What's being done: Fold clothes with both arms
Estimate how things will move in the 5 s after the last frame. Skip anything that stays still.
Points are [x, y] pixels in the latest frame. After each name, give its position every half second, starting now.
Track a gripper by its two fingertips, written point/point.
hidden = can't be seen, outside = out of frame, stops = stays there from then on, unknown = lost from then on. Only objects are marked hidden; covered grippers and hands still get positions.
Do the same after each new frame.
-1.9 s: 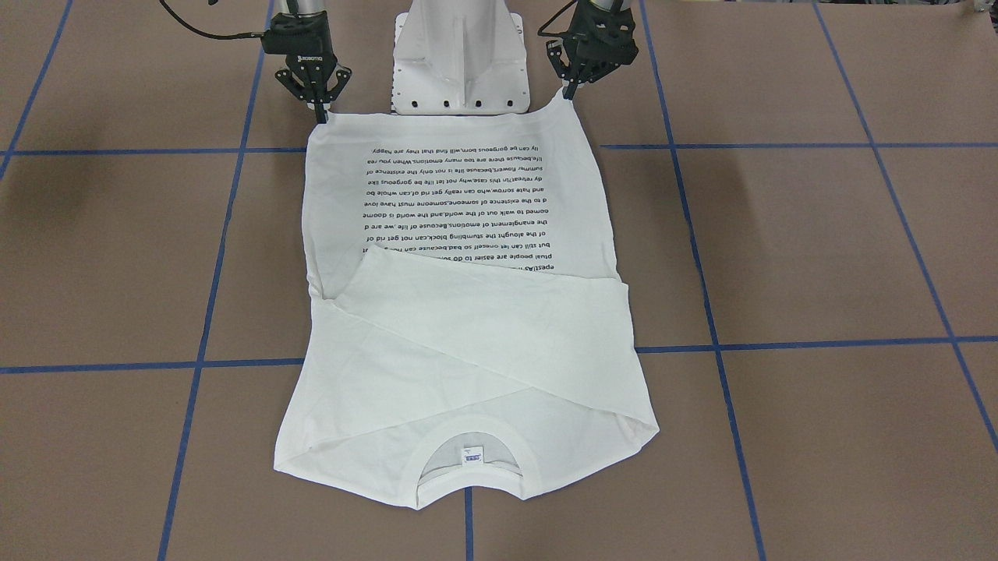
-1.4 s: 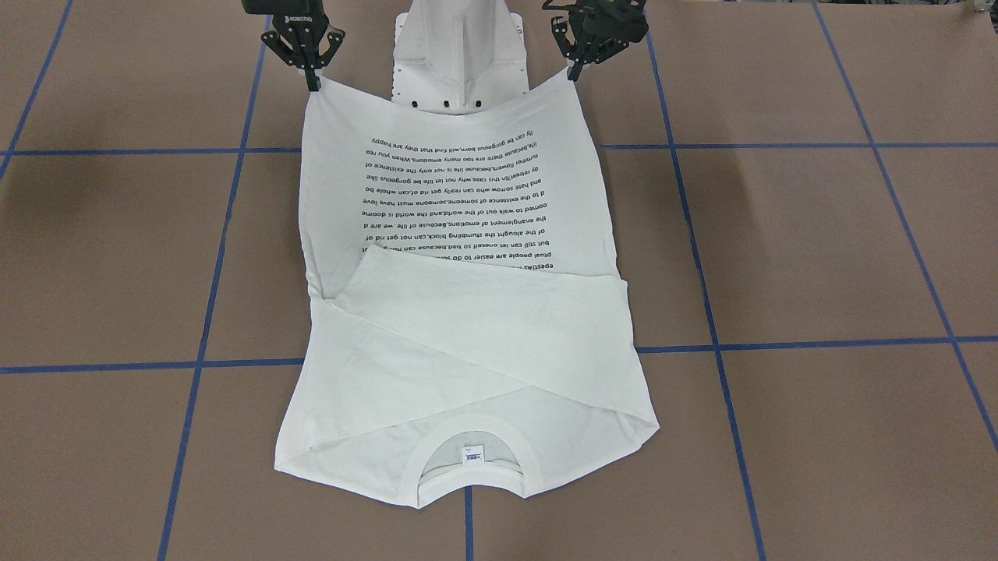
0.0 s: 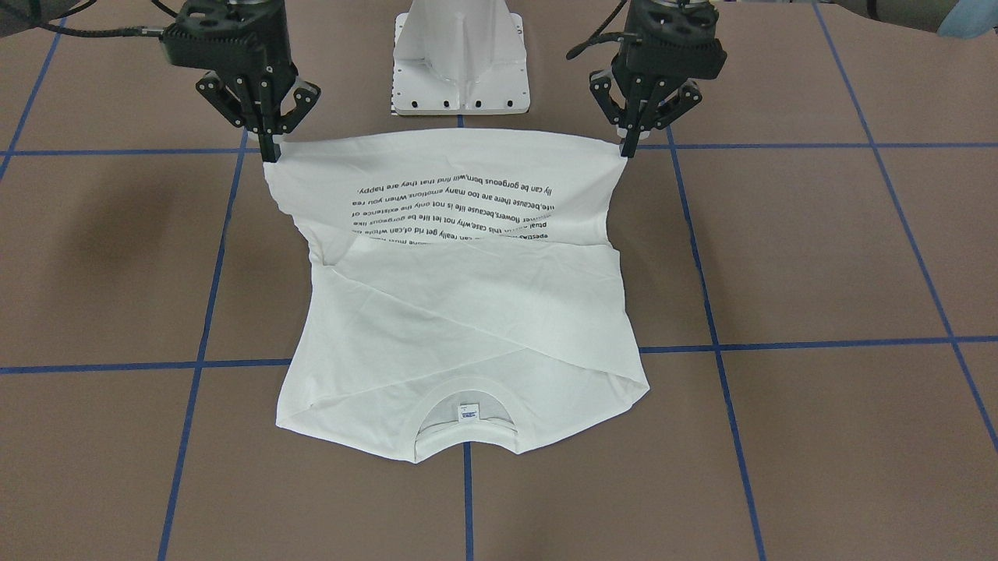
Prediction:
white T-shirt: [462, 302] [462, 320] [462, 338] [461, 338] [460, 338] [460, 338] [460, 338] [460, 338] [460, 338] [530, 350] [596, 388]
robot's left gripper: [627, 159]/[627, 159] [639, 286]/[638, 285] [643, 356]/[643, 356] [644, 366]/[643, 366] [665, 335]/[626, 328] [655, 260]/[601, 250] [632, 247]/[588, 241] [608, 252]/[582, 247] [599, 250]/[598, 249] [690, 309]/[689, 309] [786, 455]/[784, 455]
robot's right gripper: [273, 163]/[271, 162] [250, 284]/[248, 283] [268, 376]/[266, 376] [277, 381]/[274, 381] [297, 377]/[249, 375] [310, 364]/[241, 364] [310, 364]/[241, 364] [308, 364]/[240, 364] [309, 365]/[241, 364] [311, 364]/[242, 364] [317, 362]/[249, 362]

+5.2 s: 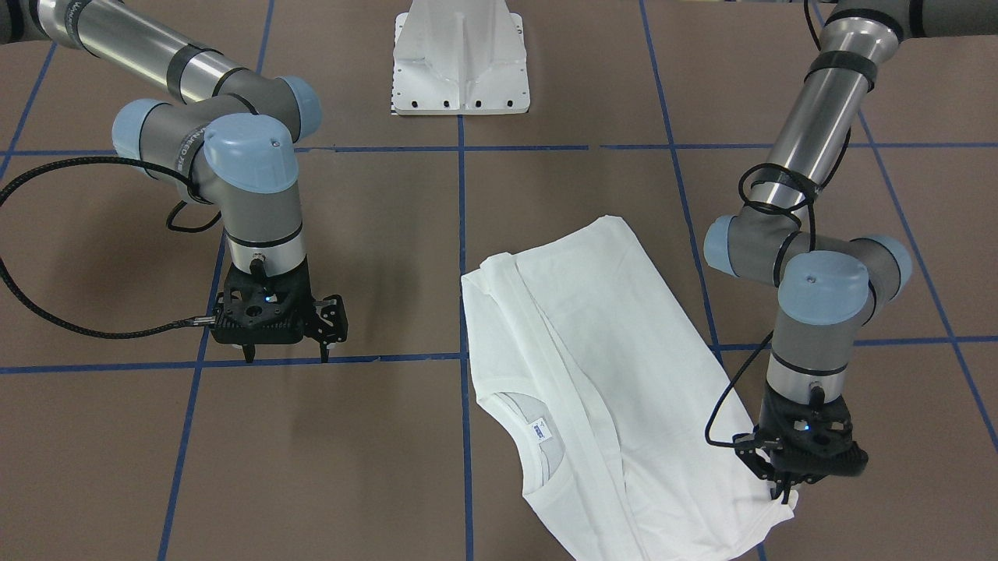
white T-shirt: [618, 404] [618, 404] [618, 405] [618, 405] [618, 405] [618, 405] [620, 405] [578, 390] [514, 367] [491, 360] [489, 360]
robot's left gripper: [781, 492]/[779, 492] [804, 511]/[765, 504] [829, 493]/[755, 478] [828, 489]/[754, 474] [828, 488]/[754, 473] [827, 487]/[754, 473] [828, 486]/[755, 472] [825, 485]/[753, 471] [822, 484]/[749, 470] stops
robot's right gripper: [322, 359]/[254, 359] [359, 358]/[292, 356] [488, 384]/[429, 373] [523, 383]/[475, 376] [514, 389]/[467, 383] [505, 391]/[465, 386] [493, 387]/[490, 387] [467, 363]/[464, 363] [399, 288]/[396, 288] [384, 276]/[365, 277] [440, 313]/[379, 309]

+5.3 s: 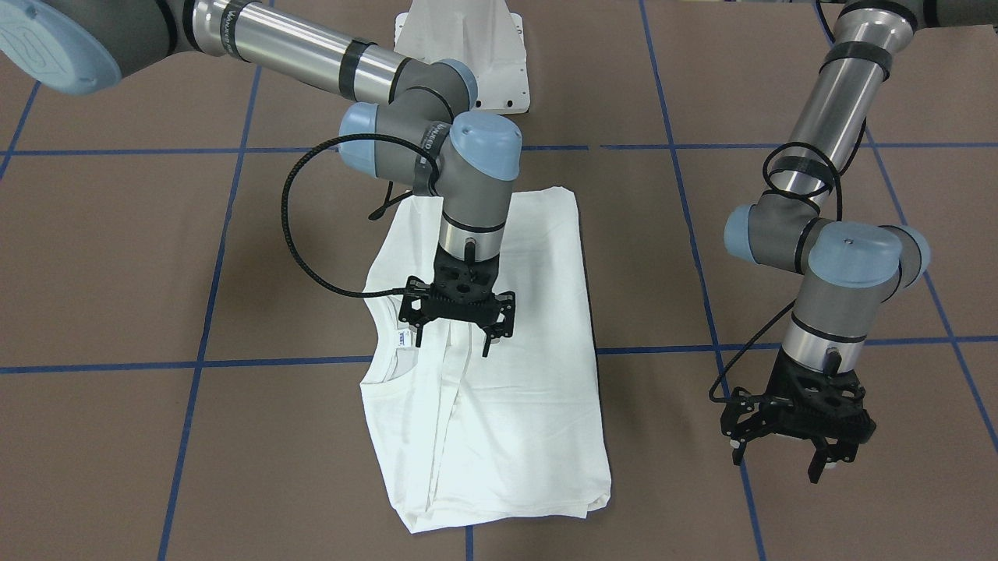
robot's right gripper: [480, 352]/[420, 344] [479, 367]/[422, 357] [470, 363]/[414, 356] [447, 352]/[391, 347] [388, 351]/[331, 347] [342, 343]/[280, 342] [414, 317]/[349, 320] [448, 379]/[384, 383] [424, 407]/[362, 410] [383, 414]/[322, 414] [356, 416]/[290, 419]

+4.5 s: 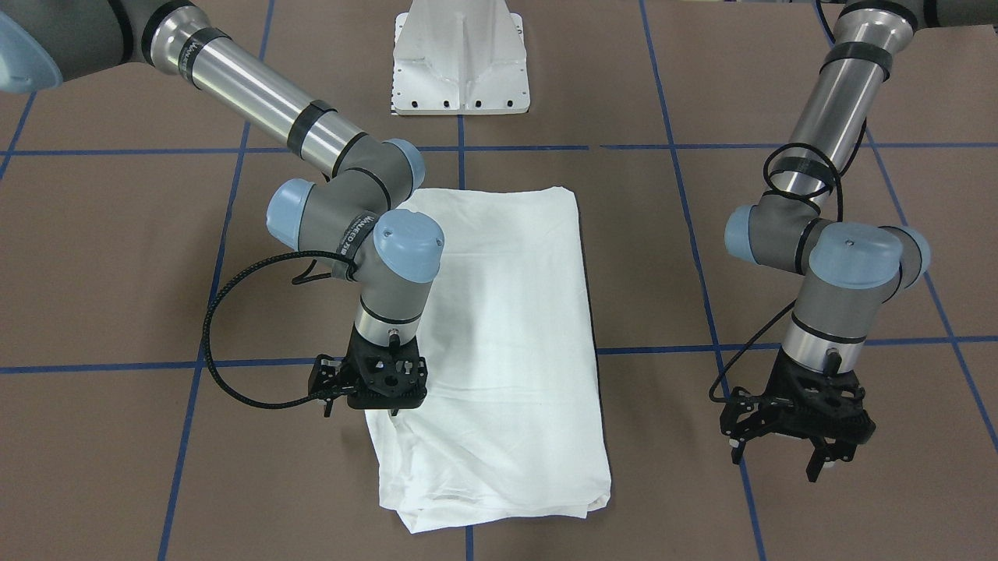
robot's left gripper: [807, 477]/[737, 460] [797, 473]/[728, 454] [762, 420]/[699, 399] [707, 276]/[657, 252] [642, 214]/[596, 198] [589, 232]/[542, 223] [590, 232]/[542, 224] [592, 226]/[545, 219] [587, 221]/[546, 214] [587, 209]/[551, 203] [583, 203]/[552, 197]
robot's right gripper: [389, 412]/[328, 413] [353, 418]/[288, 420] [385, 331]/[316, 337] [378, 223]/[318, 225] [385, 179]/[328, 183] stops

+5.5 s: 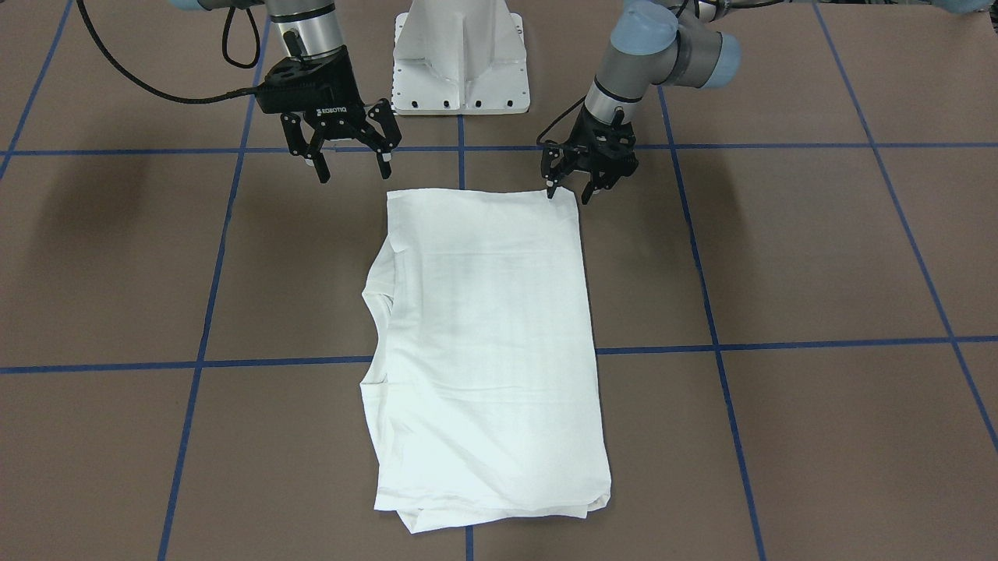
robot's left gripper: [581, 202]/[550, 196] [578, 201]/[548, 195] [574, 201]/[549, 196] [565, 201]/[553, 198] [558, 198]/[557, 198] stops
robot's right gripper: [386, 179]/[329, 182] [385, 179]/[328, 183] [384, 179]/[328, 183] [384, 181]/[327, 184] [377, 186]/[324, 184] [394, 200]/[354, 186] [417, 216]/[384, 200] [423, 213]/[390, 196] [422, 214]/[390, 197] [422, 217]/[393, 201] [429, 217]/[404, 203]

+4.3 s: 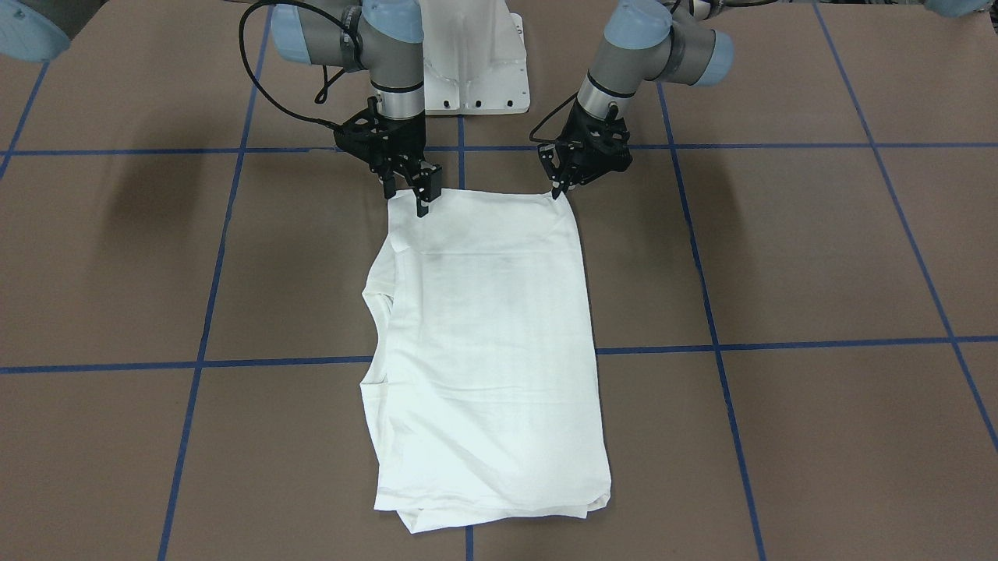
white T-shirt: [488, 360] [488, 360] [488, 360] [487, 359] [486, 357] [484, 355] [478, 325] [469, 272] [459, 219] [460, 242] [459, 262]
robot's left gripper: [557, 198]/[555, 197] [557, 198]/[555, 197] [556, 197]/[554, 196] [555, 195]/[553, 195] [554, 194]/[553, 194] [552, 190]/[550, 189] [547, 143]/[545, 143] [539, 50]/[537, 49] [541, 90]/[540, 89] [546, 170]/[545, 170] [545, 255]/[543, 255]
robot's right gripper: [421, 215]/[391, 199] [424, 218]/[397, 203] [428, 215]/[413, 206] [434, 219]/[412, 207] [437, 221]/[416, 210] [426, 218]/[423, 217] [405, 151]/[402, 150] [390, 87]/[387, 86] [392, 106]/[389, 105] [405, 164]/[402, 163] [407, 235]/[404, 233]

